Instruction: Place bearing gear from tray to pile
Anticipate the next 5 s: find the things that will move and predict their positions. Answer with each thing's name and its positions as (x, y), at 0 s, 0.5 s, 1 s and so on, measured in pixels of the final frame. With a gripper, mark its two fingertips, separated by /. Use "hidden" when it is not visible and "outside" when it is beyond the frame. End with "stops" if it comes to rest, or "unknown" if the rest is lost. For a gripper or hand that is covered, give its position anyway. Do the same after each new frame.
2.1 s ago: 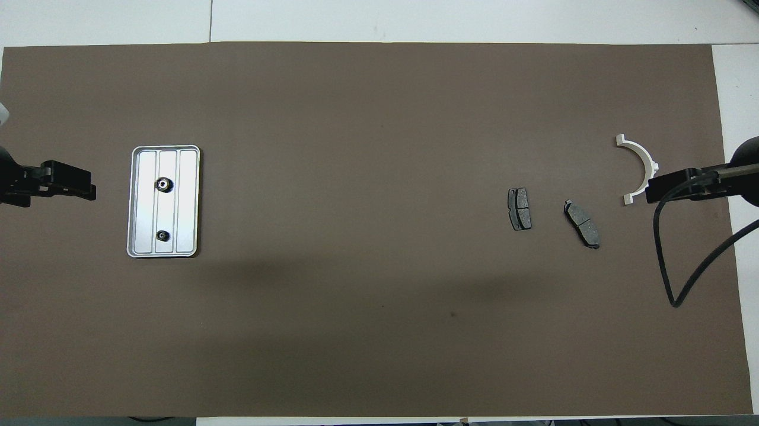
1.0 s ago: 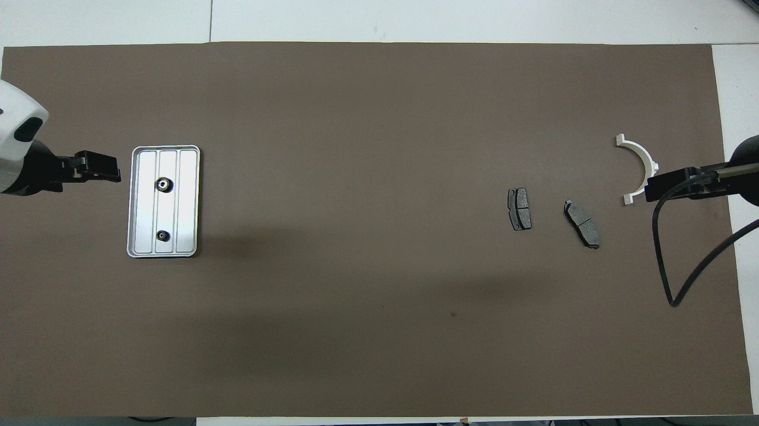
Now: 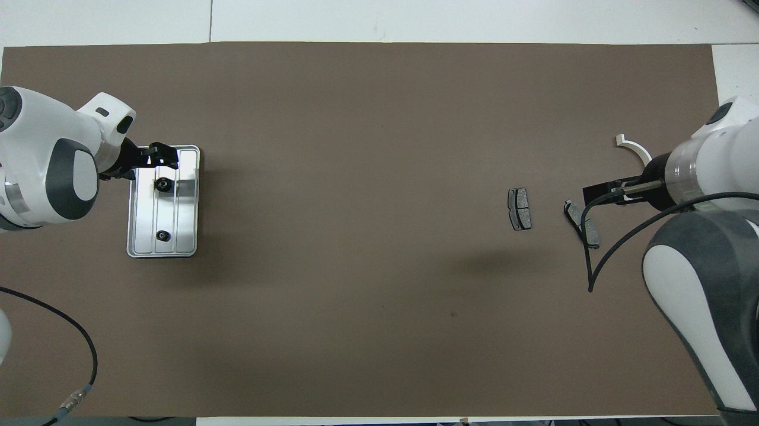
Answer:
larger black bearing gear: (164, 185) (164, 185) (164, 185) (164, 185) (164, 185) (164, 184) (192, 177) (279, 170) hidden hidden hidden
robot's left gripper: (172, 163)/(131, 174) (175, 172)/(142, 180) (176, 180)/(147, 188) (176, 179)/(147, 187) (175, 177)/(147, 184) (168, 181)/(153, 185) (183, 162)/(167, 166) (320, 175)/(305, 183) (351, 184)/(338, 192) (347, 197)/(334, 204) (350, 200)/(335, 208)
robot's right gripper: (646, 189)/(590, 197) (636, 194)/(581, 202) (634, 194)/(580, 202) (634, 194)/(579, 202) (634, 194)/(580, 202) (631, 194)/(577, 202) (618, 202)/(565, 204) (608, 205)/(557, 204) stops

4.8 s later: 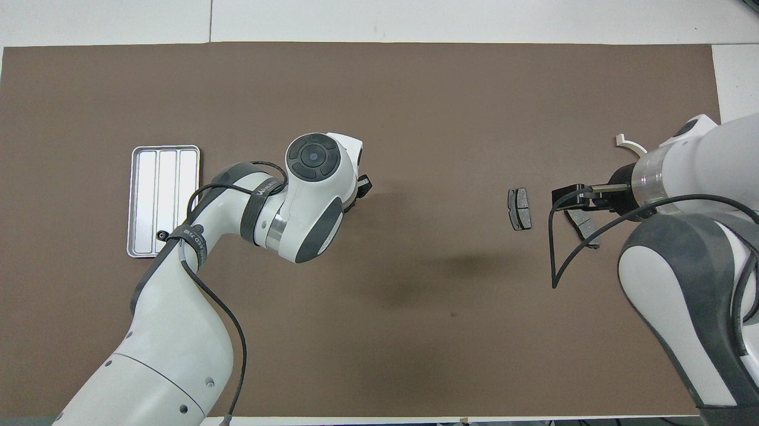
robot's left gripper: (349, 200)/(336, 207) (345, 183)/(316, 201) (251, 184)/(208, 196) (186, 215)/(143, 217) (170, 226)/(135, 228) (170, 233)/(140, 236) (171, 231)/(139, 236) (170, 233)/(145, 238) (171, 232)/(145, 237) (173, 232)/(147, 237) (168, 233)/(154, 236)
robot's right gripper: (608, 205)/(557, 204) (602, 206)/(550, 205) (530, 224)/(477, 217) (434, 233)/(388, 218) (377, 222)/(336, 207) (370, 210)/(331, 196) (371, 213)/(333, 200) (365, 216)/(328, 202) (360, 219)/(324, 206) (352, 215)/(328, 206) (352, 215)/(328, 206)

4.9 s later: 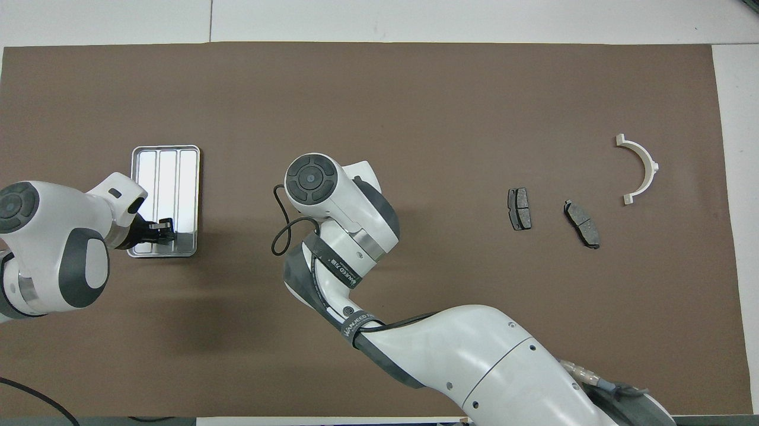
smaller black bearing gear: (163, 235) (163, 234) (161, 219) (165, 211) (203, 200) (310, 187) hidden hidden (343, 199) stops
robot's left gripper: (169, 233)/(153, 236) (166, 232)/(156, 234) (159, 211)/(148, 214) (170, 210)/(159, 213) (193, 198)/(183, 202) (309, 185)/(299, 190) (345, 188)/(336, 193) (345, 196)/(336, 200) (349, 190)/(327, 201) (222, 161)/(174, 185) (133, 192)/(75, 214)
robot's right gripper: (352, 215)/(328, 206) (352, 214)/(328, 206) (350, 202)/(330, 194) (349, 198)/(335, 193) (385, 185)/(369, 181) (501, 131)/(482, 133) (567, 116)/(551, 120) (563, 124)/(549, 128) (567, 122)/(541, 130) (557, 131)/(515, 139) (444, 181)/(401, 169)

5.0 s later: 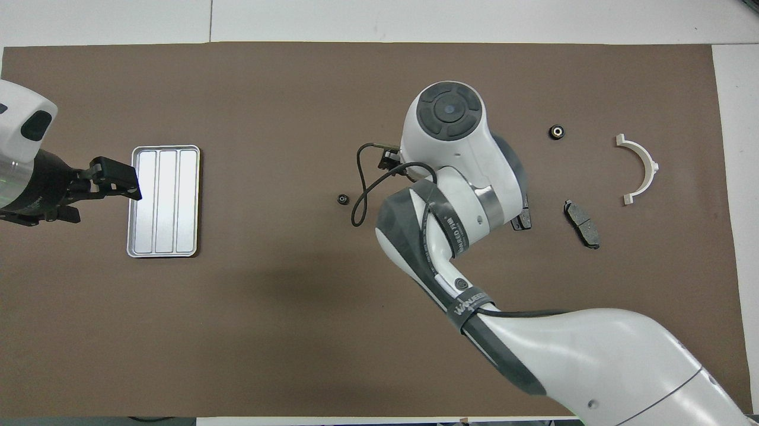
robot's left gripper: (132, 193)/(74, 214) (106, 194)/(47, 209) (107, 188)/(48, 202) (117, 188)/(57, 199) (114, 184)/(53, 195) stops
robot's right gripper: (437, 185)/(393, 172) (372, 212)/(332, 196) (367, 205)/(329, 189) (363, 208)/(326, 194) (362, 205)/(324, 190) (353, 201)/(334, 193) (350, 197)/(340, 193) (448, 134)/(436, 134) (504, 127)/(494, 128) (505, 134)/(492, 136) (521, 127)/(480, 134)

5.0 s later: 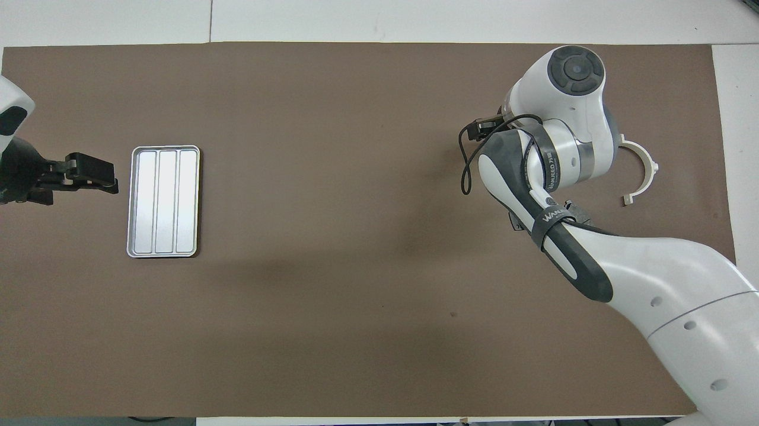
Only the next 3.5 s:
robot's right gripper: (520, 128)/(479, 135) (549, 117)/(503, 125) (590, 115)/(543, 127) (659, 128)/(600, 140) (737, 204)/(665, 213) (730, 203)/(661, 205) (728, 199)/(659, 202) (727, 192)/(658, 195)

